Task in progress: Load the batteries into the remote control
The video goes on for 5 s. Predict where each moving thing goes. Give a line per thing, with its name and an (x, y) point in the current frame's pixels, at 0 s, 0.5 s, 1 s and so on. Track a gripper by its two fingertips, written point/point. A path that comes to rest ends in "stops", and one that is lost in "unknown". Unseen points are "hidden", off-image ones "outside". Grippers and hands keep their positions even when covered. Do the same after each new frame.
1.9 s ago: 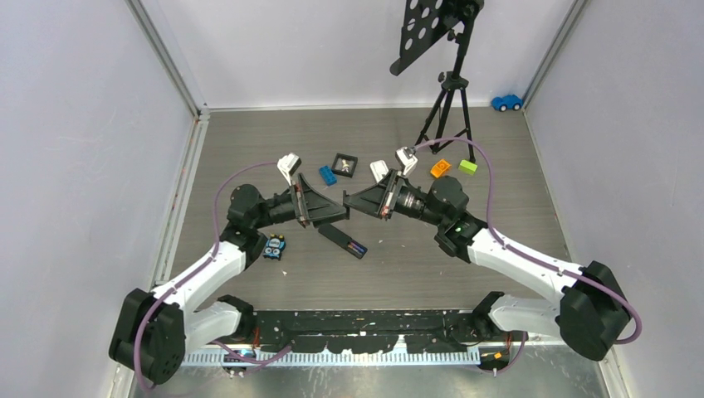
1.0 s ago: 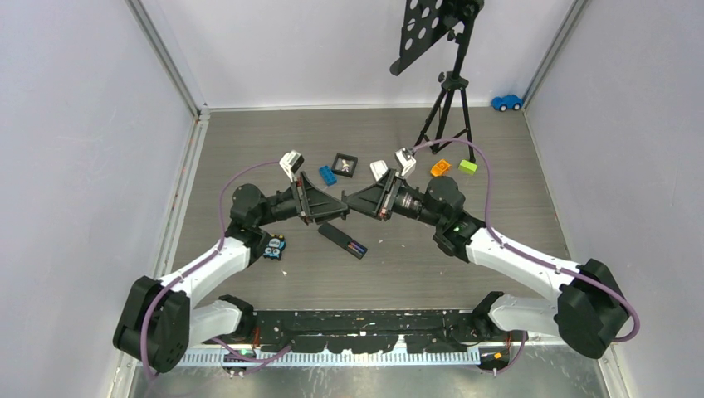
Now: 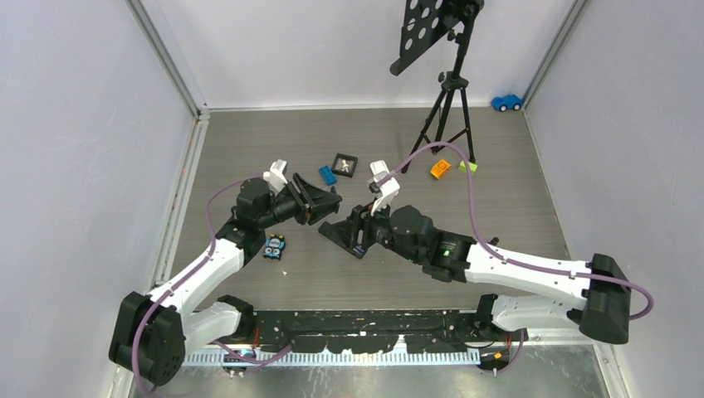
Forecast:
black battery cover: (334, 199) (333, 200) (334, 201) (335, 202) (349, 215) (347, 252) (352, 259) (357, 251) (359, 241) (359, 233) (359, 233)
robot's left gripper: (337, 205)/(340, 197) (335, 205)/(337, 196) (334, 205)/(337, 196) (334, 207)/(336, 198) (313, 220)/(326, 201) (303, 230)/(323, 216) (303, 231)/(324, 218) (299, 236)/(320, 223) (296, 239)/(317, 226) (300, 249)/(318, 237) (310, 249)/(320, 241)
robot's right gripper: (333, 225)/(347, 217) (327, 213)/(343, 205) (327, 209)/(337, 205) (331, 205)/(332, 205) (358, 207)/(359, 207) (343, 263)/(344, 263) (353, 257)/(353, 257) (358, 253)/(358, 253) (359, 251)/(359, 251) (361, 228)/(362, 229) (357, 233)/(358, 233)

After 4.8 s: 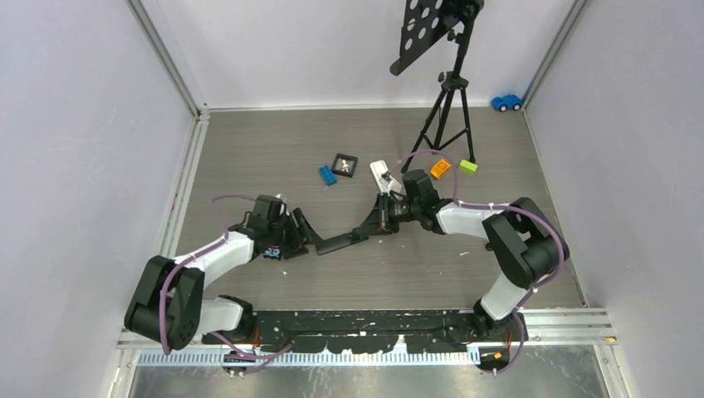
robot's left gripper: (308, 250)/(321, 241) (312, 245)/(321, 239) (315, 243)/(324, 237) (316, 239)/(325, 233) (317, 231)/(328, 224) (311, 230)/(330, 219) (307, 230)/(328, 220) (303, 232)/(324, 222) (303, 237)/(319, 230) (304, 240)/(318, 234) (313, 240)/(320, 236)
robot's right gripper: (358, 232)/(359, 232) (358, 232)/(358, 232) (357, 234)/(358, 234) (357, 235)/(358, 235) (354, 233)/(355, 233) (358, 232)/(361, 234) (356, 229)/(366, 234) (365, 234)/(374, 237) (364, 236)/(370, 238) (365, 237)/(372, 238) (363, 239)/(365, 240)

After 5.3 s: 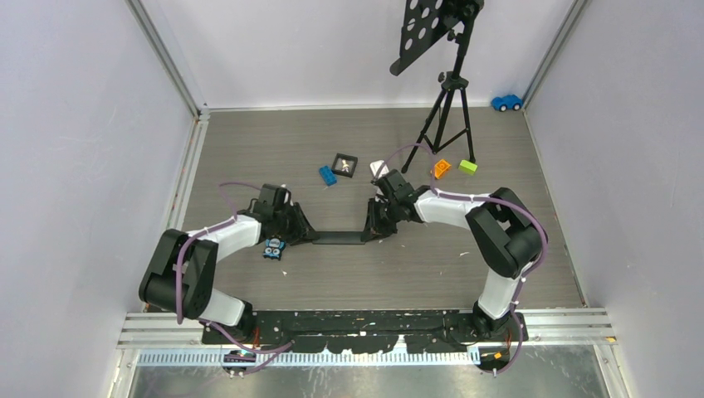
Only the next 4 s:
black remote control: (339, 237) (339, 234) (340, 233) (345, 228) (357, 213) (369, 201) stops
black battery cover: (355, 237) (355, 237) (356, 237) hidden (371, 222) (379, 214) (384, 210) stops
robot's left gripper: (314, 239)/(319, 236) (310, 213)/(326, 204) (281, 205)/(308, 192) (267, 217)/(297, 205) (265, 217)/(295, 207) (263, 220)/(294, 210) (255, 220)/(286, 211) (219, 216)/(254, 207) (199, 227)/(235, 219)
robot's right gripper: (362, 239)/(364, 240) (355, 235)/(373, 233) (345, 234)/(364, 220) (336, 242)/(348, 225) (345, 223)/(354, 217) (368, 198)/(381, 196) (383, 188)/(406, 188) (499, 188)/(531, 201) (542, 202)/(574, 220)

